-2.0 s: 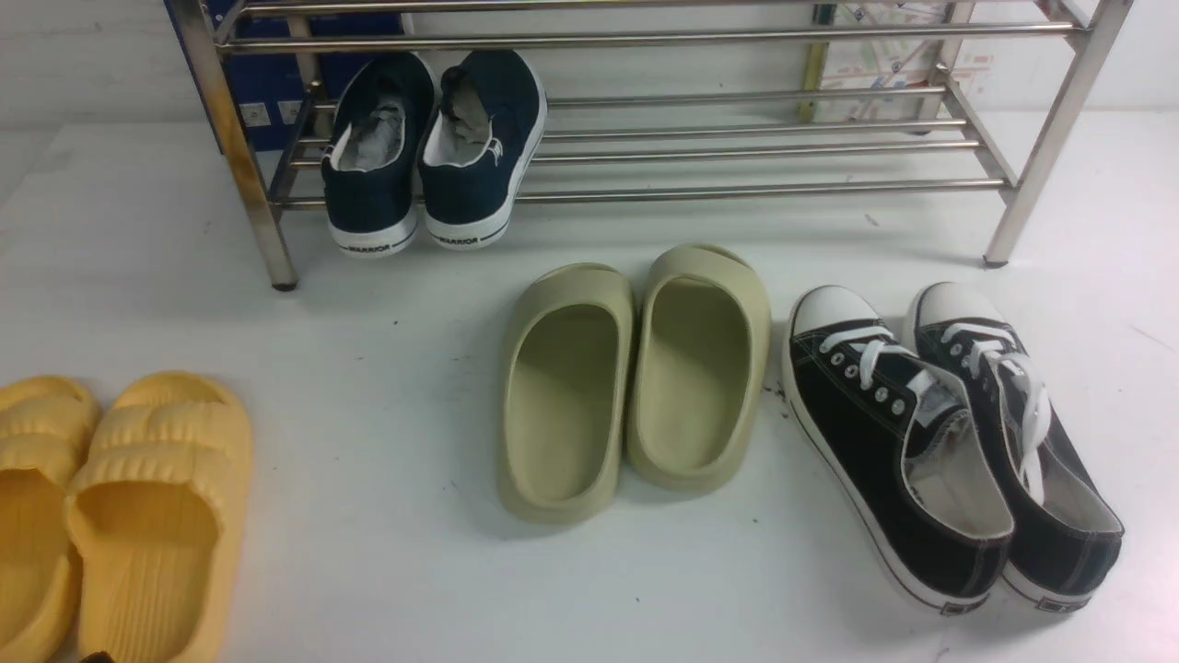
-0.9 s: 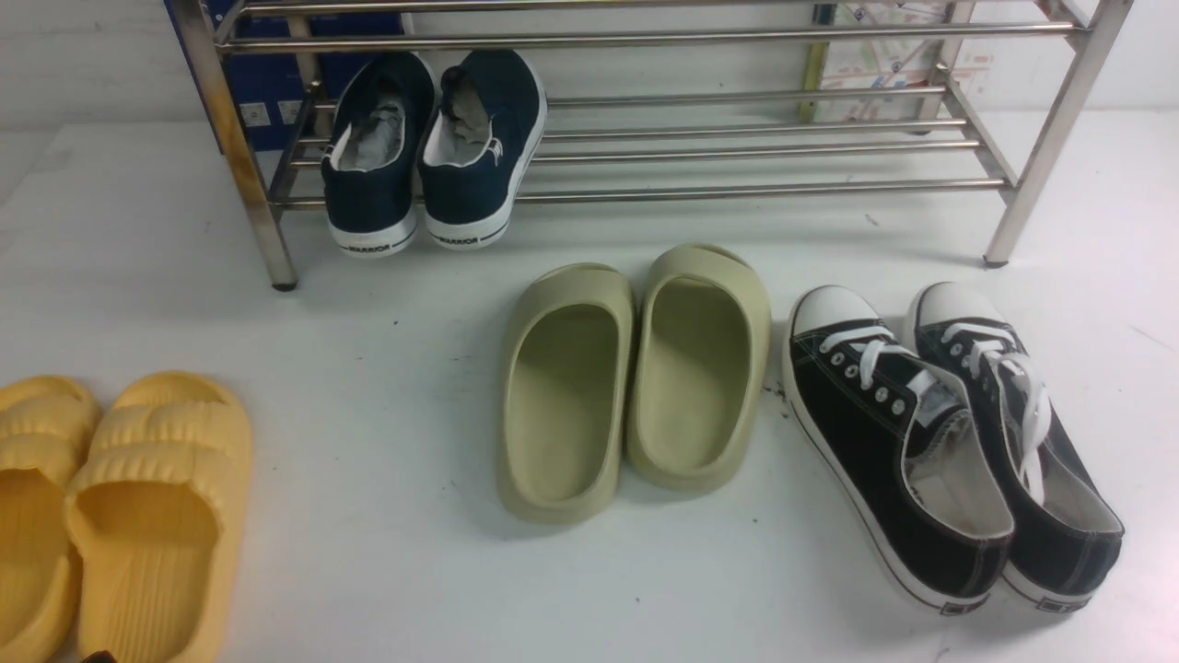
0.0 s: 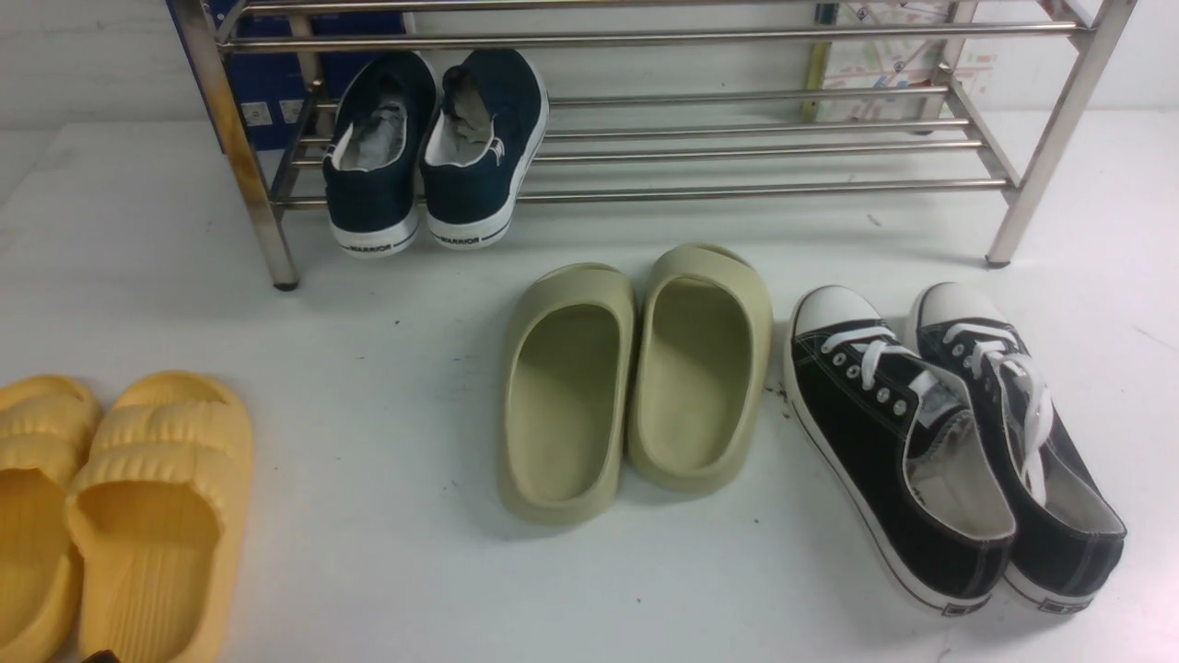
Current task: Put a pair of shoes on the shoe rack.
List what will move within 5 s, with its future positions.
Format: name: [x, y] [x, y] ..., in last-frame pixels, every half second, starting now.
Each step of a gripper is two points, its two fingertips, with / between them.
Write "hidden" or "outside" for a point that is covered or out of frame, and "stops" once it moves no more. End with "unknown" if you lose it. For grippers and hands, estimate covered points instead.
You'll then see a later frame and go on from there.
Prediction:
black canvas sneaker: [897, 448] [897, 448] [897, 448] [897, 448] [905, 425] [875, 332] [791, 233] [751, 193] [749, 148] [763, 143] [761, 146]
robot's right gripper: outside outside [1022, 459]/[1067, 453] [889, 509]/[946, 502] [889, 517]/[892, 516] [849, 347]/[851, 347] [760, 262]/[762, 262] [707, 225]/[709, 225] [741, 179]/[743, 179] [737, 163]/[740, 163] [724, 146]/[752, 140]

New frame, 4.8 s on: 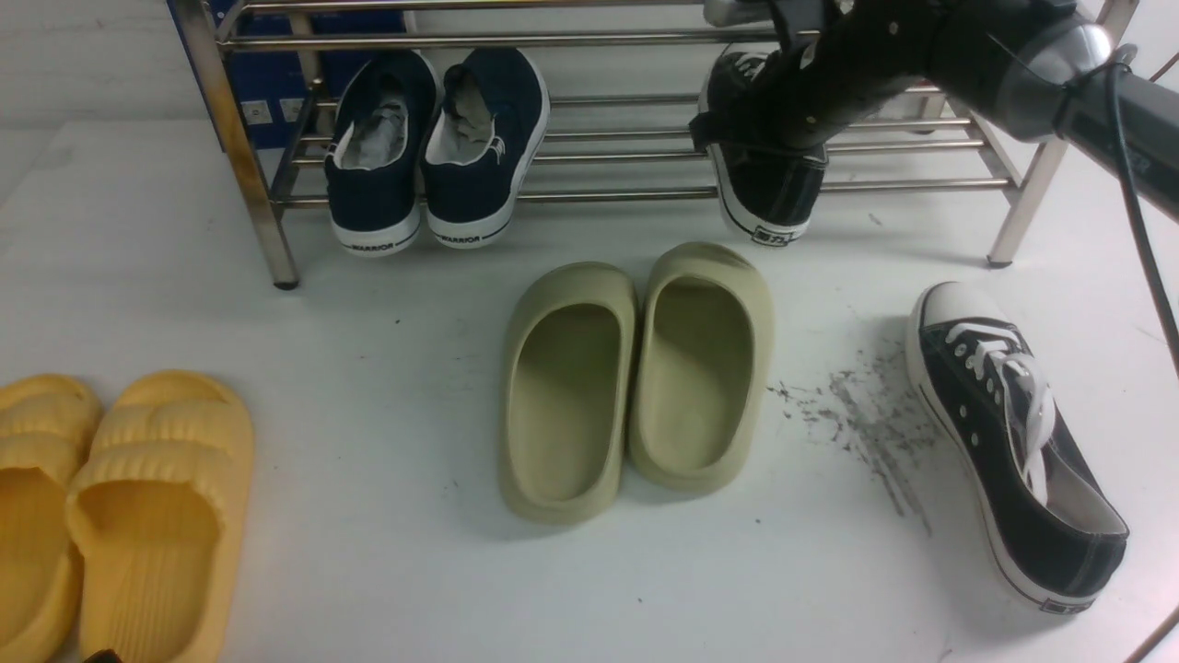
robot's right gripper: [731, 151]/[746, 149] [735, 137]/[771, 133] [895, 149]/[943, 144] [932, 334]/[961, 331] [844, 249]/[844, 249] [775, 220]/[775, 220] [752, 168]/[752, 167] [752, 248]/[753, 247] [808, 217]/[810, 217] [757, 221]/[761, 220] [816, 277]/[822, 274]

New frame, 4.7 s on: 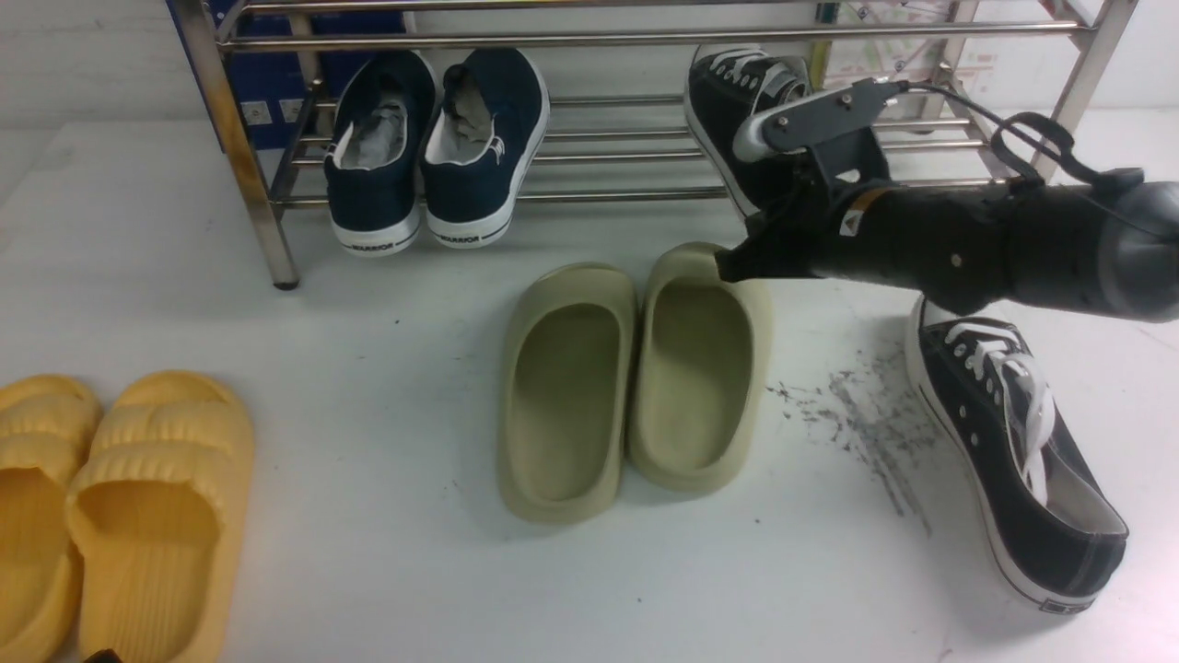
black canvas sneaker: [1015, 446] [1015, 446] [1015, 446] [1015, 446] [1015, 446] [1019, 433] [1019, 304] [967, 246] [929, 186] [895, 157] [877, 149]
robot's right gripper: [752, 229]/[756, 228] [951, 301]/[968, 297] [1037, 473]/[1104, 461] [993, 496]/[1055, 483] [1016, 524]/[1068, 506] [1043, 502]/[1046, 500] [1045, 335]/[1047, 334] [997, 273]/[999, 271] [958, 213]/[960, 211] [907, 191]/[909, 189] [876, 168]/[879, 166]

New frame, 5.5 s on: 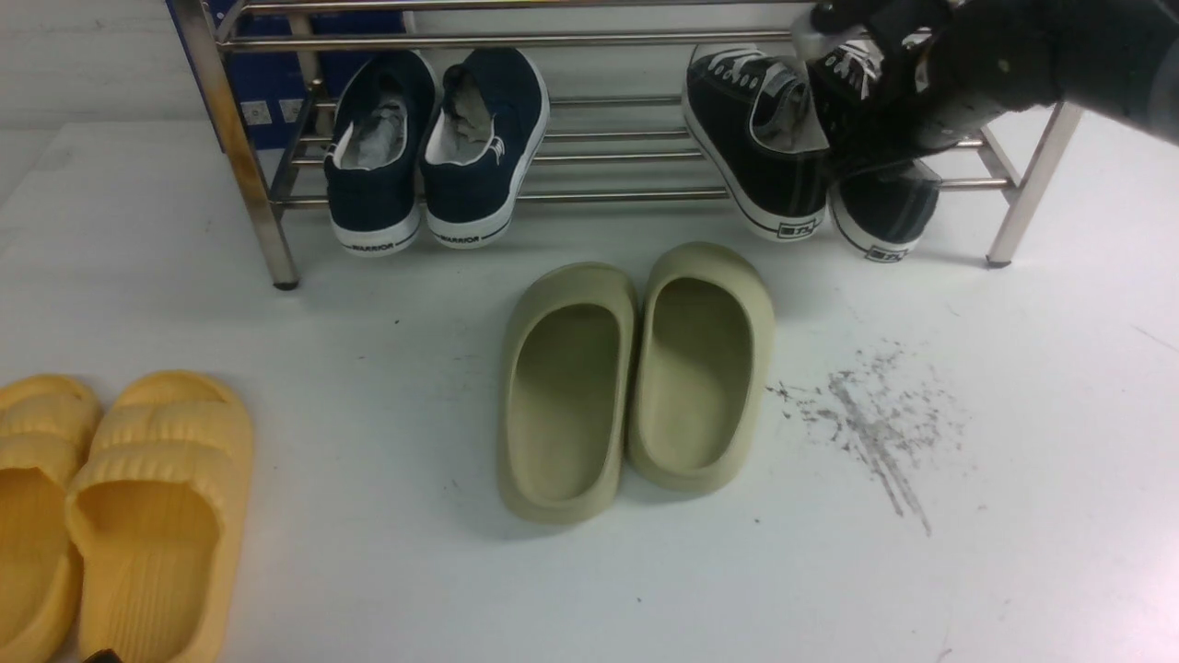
black canvas sneaker: [871, 149] [860, 156] [860, 155] [859, 141] [856, 119] [854, 118] [854, 126] stops
robot's right gripper: [859, 150]/[901, 123] [991, 203]/[991, 203] [907, 248]/[907, 248] [895, 224]/[895, 224] [892, 158]/[892, 158] [912, 174]/[914, 173] outside outside outside outside outside

